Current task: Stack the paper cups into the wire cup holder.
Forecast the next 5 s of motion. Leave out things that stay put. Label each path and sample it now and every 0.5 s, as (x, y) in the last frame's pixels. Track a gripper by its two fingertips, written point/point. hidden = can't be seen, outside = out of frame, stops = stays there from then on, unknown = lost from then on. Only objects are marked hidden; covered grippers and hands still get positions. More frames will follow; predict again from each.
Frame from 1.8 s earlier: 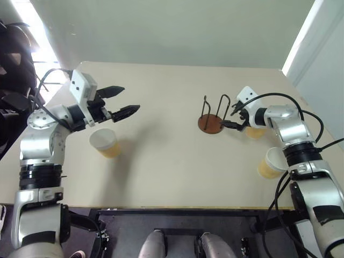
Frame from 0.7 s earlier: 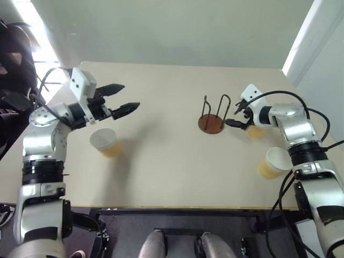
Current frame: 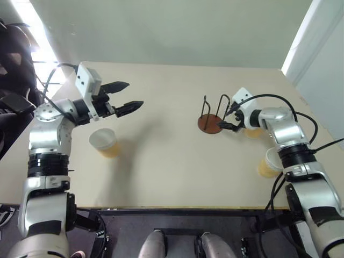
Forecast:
wire cup holder with wooden base: (212, 118) (211, 117) (209, 117) (199, 128) (204, 132) (202, 133) stops
left gripper: (130, 84)/(144, 102) (130, 82)/(144, 101) (130, 81)/(144, 100) (131, 81)/(145, 99) (132, 82)/(146, 100) (132, 82)/(146, 100) (133, 83)/(147, 100) (133, 83)/(147, 101) (134, 84)/(147, 101) (134, 84)/(147, 102) (144, 93)/(152, 112)
right gripper: (226, 112)/(217, 124) (222, 112)/(218, 119) (219, 113)/(218, 116) (210, 121)/(209, 124) (214, 127)/(212, 130) (212, 130)/(210, 132) (210, 132)/(208, 135) (214, 130)/(211, 134) (224, 120)/(219, 128) (233, 111)/(227, 123) (247, 112)/(243, 124)

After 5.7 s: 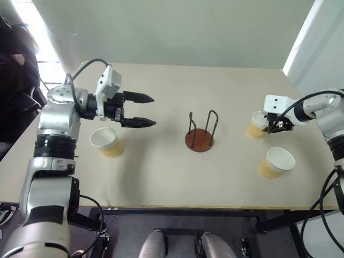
yellow paper cup: (259, 125) (256, 122) (253, 118) (237, 97) (219, 87) (212, 101) (205, 108) (200, 128) stops
left gripper: (154, 101)/(156, 123) (153, 100)/(155, 123) (150, 100)/(153, 124) (151, 104)/(154, 125) (160, 105)/(163, 125) (161, 104)/(163, 125) (159, 104)/(162, 124) (155, 103)/(158, 124) (139, 95)/(144, 116) (118, 88)/(121, 113) (108, 122)/(102, 148)
right gripper: (263, 117)/(262, 131) (260, 118)/(258, 128) (256, 119)/(254, 124) (242, 101)/(241, 105) (227, 92)/(225, 98) (219, 106)/(218, 112) (213, 113)/(211, 118) (204, 108)/(205, 119) (214, 99)/(213, 109) (214, 104)/(213, 113) (213, 107)/(213, 116)

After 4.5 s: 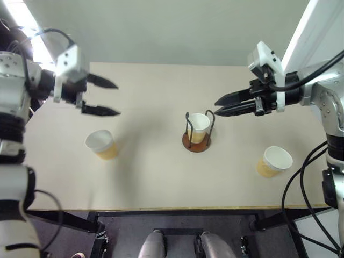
yellow paper cup: (103, 144) (103, 144) (103, 144) (103, 144) (103, 144) (103, 145) (107, 141) (127, 110) (133, 106) (152, 85) (178, 88)
left gripper: (118, 88)/(121, 113) (108, 122)/(102, 148) (103, 134)/(94, 160) (104, 141)/(94, 166) (102, 141)/(92, 164) (101, 146)/(99, 154) (103, 144)/(104, 148) (121, 113)/(124, 118) (127, 109)/(130, 114) (146, 88)/(148, 94) (172, 91)/(173, 98)
right gripper: (214, 104)/(213, 113) (213, 107)/(213, 116) (213, 108)/(213, 118) (212, 110)/(213, 120) (213, 111)/(213, 120) (213, 111)/(214, 120) (221, 110)/(221, 119) (225, 113)/(226, 122) (232, 108)/(232, 131) (235, 112)/(236, 137) (238, 114)/(240, 140)

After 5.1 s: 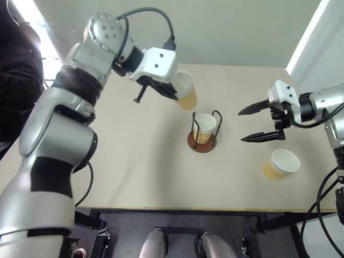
yellow paper cup: (184, 90) (192, 93) (197, 97) (206, 95) (207, 98) (206, 99) (207, 111) (210, 125) stops
left gripper: (177, 93)/(178, 100) (185, 96)/(185, 103) (190, 100)/(190, 106) (198, 98)/(198, 105) (200, 101)/(200, 108) (199, 102)/(199, 109) (201, 101)/(194, 115) (205, 94)/(190, 119) (202, 79)/(194, 107) (198, 85)/(191, 111) (197, 96)/(188, 122)
right gripper: (238, 114)/(240, 140) (238, 115)/(242, 141) (239, 116)/(243, 142) (240, 117)/(243, 143) (240, 118)/(243, 144) (239, 119)/(243, 145) (238, 119)/(242, 145) (240, 120)/(243, 146) (251, 124)/(254, 149) (273, 131)/(275, 157) (282, 145)/(286, 172)

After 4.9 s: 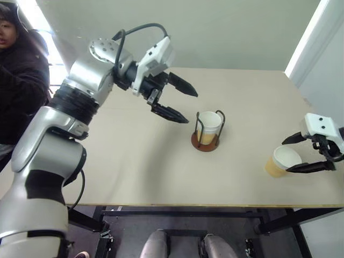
yellow paper cup: (283, 162) (284, 163) (284, 163) (284, 162) (278, 149) (261, 118) (239, 105) (217, 99) (214, 111) (206, 120) (206, 123)
left gripper: (198, 96)/(189, 122) (194, 95)/(185, 121) (190, 101)/(181, 126) (185, 102)/(176, 127) (170, 102)/(164, 125) (158, 108)/(155, 130) (161, 109)/(158, 131) (165, 111)/(162, 133) (165, 110)/(161, 132) (166, 112)/(162, 134) (167, 109)/(163, 131)
right gripper: (282, 144)/(285, 170) (283, 153)/(289, 179) (284, 161)/(290, 182) (289, 164)/(285, 173) (285, 152)/(282, 160) (267, 123)/(263, 130) (244, 110)/(241, 118) (223, 104)/(220, 112) (219, 115)/(218, 123) (211, 120)/(216, 130) (211, 108)/(212, 118)

